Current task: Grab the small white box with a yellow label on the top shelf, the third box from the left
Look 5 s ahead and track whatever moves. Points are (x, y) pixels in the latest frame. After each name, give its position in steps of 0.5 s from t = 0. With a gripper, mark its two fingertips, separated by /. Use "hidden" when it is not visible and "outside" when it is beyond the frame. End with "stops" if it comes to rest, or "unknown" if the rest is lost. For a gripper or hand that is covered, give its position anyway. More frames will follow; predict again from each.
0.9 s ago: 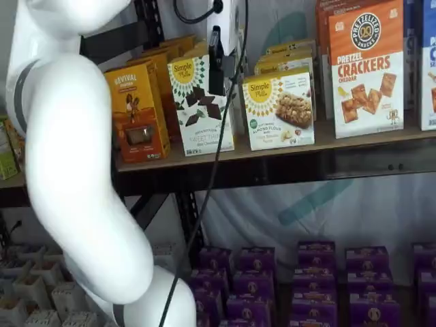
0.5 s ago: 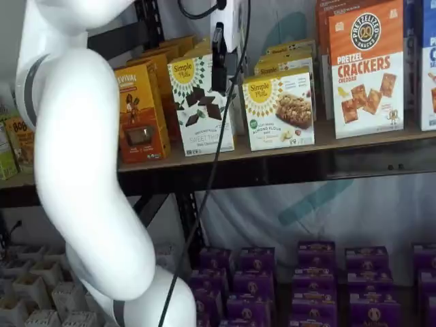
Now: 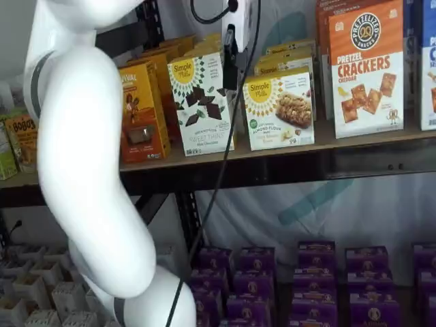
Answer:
gripper: (230, 87)/(239, 69) (240, 87)/(248, 70) (247, 91)/(255, 74) (250, 94)/(257, 79) (254, 97)/(260, 83) (255, 98)/(261, 84) stops

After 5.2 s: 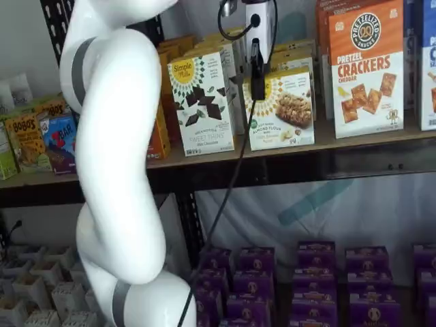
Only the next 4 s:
gripper: (258, 99)/(264, 84) (260, 99)/(266, 85) (260, 102)/(266, 88) (261, 101)/(265, 90) (261, 100)/(265, 91) (261, 99)/(264, 91) (261, 99)/(263, 93) stops

